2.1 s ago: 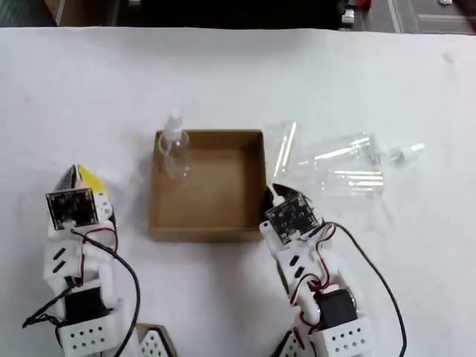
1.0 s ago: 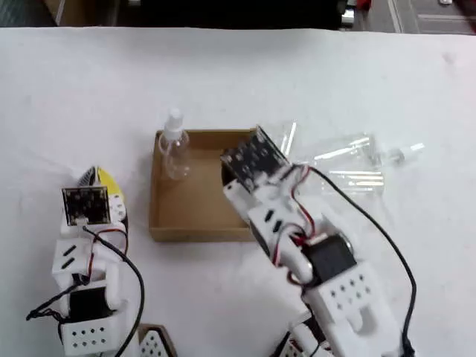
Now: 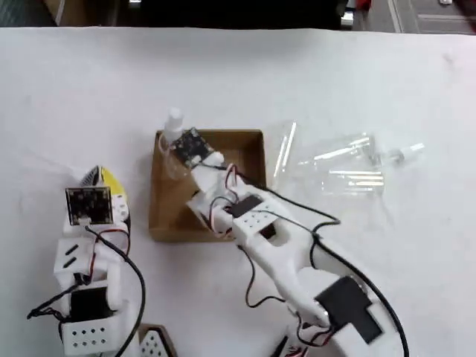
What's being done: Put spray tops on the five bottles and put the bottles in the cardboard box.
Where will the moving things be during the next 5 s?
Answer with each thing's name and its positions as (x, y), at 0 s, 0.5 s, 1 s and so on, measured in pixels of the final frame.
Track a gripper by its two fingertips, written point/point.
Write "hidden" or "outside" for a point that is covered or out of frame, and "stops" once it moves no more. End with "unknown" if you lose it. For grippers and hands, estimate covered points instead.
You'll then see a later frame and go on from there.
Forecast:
left gripper: (97, 166)/(102, 166) (97, 166)/(102, 166) (97, 166)/(102, 166) (97, 166)/(102, 166) (96, 166)/(100, 166) (88, 168)/(92, 168) (81, 170)/(85, 170) (73, 187)/(82, 190) (69, 209)/(85, 215) (84, 235)/(104, 245) (83, 241)/(105, 253)
right gripper: (198, 193)/(202, 189) (182, 175)/(186, 172) (177, 173)/(181, 169) (179, 177)/(183, 174) (204, 173)/(209, 169) (266, 173)/(272, 171) (281, 170)/(286, 168) stops

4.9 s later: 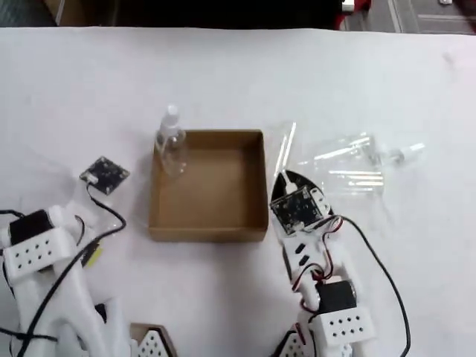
clear uncapped bottle: (119, 197) (119, 197) (119, 197) (119, 184) (91, 165) (101, 164) (145, 174) (145, 176) (135, 180) (132, 200) (130, 231)
left gripper: (80, 239)/(101, 251) (91, 245)/(119, 257) (96, 232)/(126, 242) (92, 215)/(114, 225) (61, 200)/(80, 210) (63, 195)/(80, 207) (97, 194)/(112, 211) (95, 197)/(112, 214) (84, 202)/(103, 218) (75, 217)/(94, 236) (69, 247)/(89, 267)

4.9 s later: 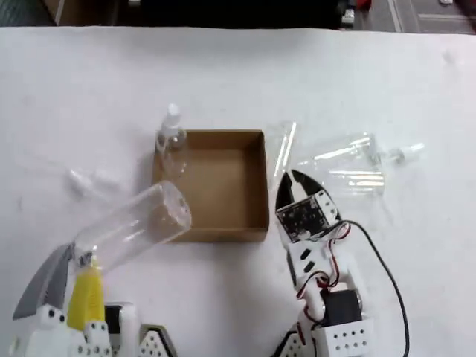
clear uncapped bottle: (132, 227) (139, 222) (149, 202) (154, 183) (159, 165) (183, 172) (207, 189) (215, 198) (216, 199) (221, 187) (231, 192)
left gripper: (73, 243)/(91, 263) (86, 239)/(103, 257) (106, 222)/(123, 238) (118, 208)/(137, 221) (131, 194)/(150, 204) (152, 198)/(170, 208) (172, 210)/(187, 222) (179, 215)/(193, 229) (180, 216)/(194, 231) (181, 206)/(198, 222) (193, 208)/(208, 223)
right gripper: (286, 171)/(292, 170) (286, 171)/(292, 170) (286, 171)/(292, 170) (286, 171)/(292, 170) (286, 171)/(292, 170) (289, 171)/(295, 170) (279, 174)/(285, 172) (250, 181)/(256, 179) (246, 180)/(252, 178) (247, 190)/(253, 187) (280, 190)/(287, 187)

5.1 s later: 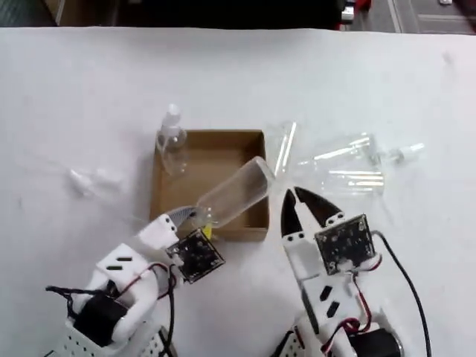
clear uncapped bottle: (234, 194) (245, 232) (265, 253) (260, 253) stops
left gripper: (196, 209)/(210, 224) (213, 233)/(220, 250) (230, 250)/(235, 270) (213, 244)/(223, 273) (149, 209)/(157, 225) (86, 174)/(91, 177) (66, 168)/(78, 165) (56, 168)/(79, 162) (49, 169)/(79, 159) stops
right gripper: (289, 189)/(295, 187) (269, 187)/(275, 185) (341, 167)/(348, 168) (353, 171)/(359, 171) (299, 213)/(304, 209) (244, 256)/(249, 247) (229, 265)/(233, 252) (224, 266)/(227, 248) (220, 267)/(222, 245) (222, 267)/(223, 248) (223, 266)/(224, 250)

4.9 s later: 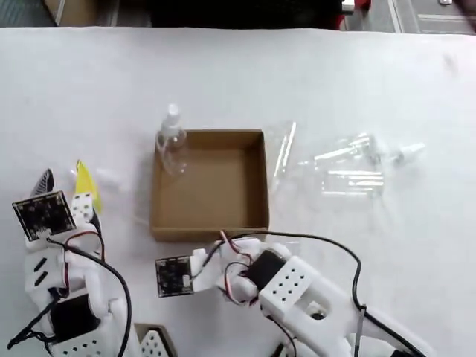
clear uncapped bottle: (260, 253) (263, 256) (263, 254) (260, 246) (256, 238) (250, 201) (242, 149) (244, 144) stops
right gripper: (223, 266)/(224, 250) (222, 264)/(223, 250) (220, 255)/(221, 243) (215, 233)/(219, 223) (211, 212)/(217, 203) (209, 162)/(216, 155) (215, 108)/(225, 104) (225, 105)/(234, 103) (227, 107)/(236, 105) (231, 106)/(240, 105) (233, 109)/(254, 104)

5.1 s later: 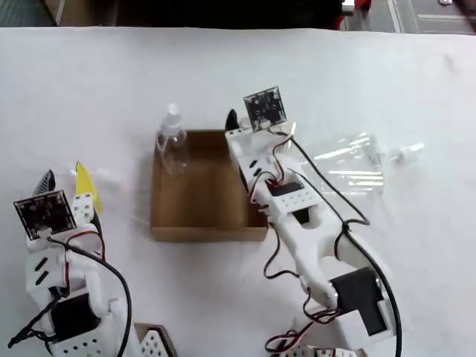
left gripper: (51, 170)/(78, 161) (51, 170)/(78, 161) (54, 170)/(80, 161) (70, 169)/(98, 166) (80, 169)/(111, 171) (70, 162)/(101, 160) (68, 181)/(97, 177) (58, 181)/(84, 172) (60, 180)/(82, 169) (68, 181)/(87, 171) (76, 182)/(91, 173)
right gripper: (233, 109)/(257, 104) (228, 106)/(255, 99) (243, 97)/(274, 86) (268, 165)/(297, 154) (272, 170)/(300, 159) (272, 170)/(300, 159) (272, 168)/(300, 157) (268, 166)/(296, 154) stops

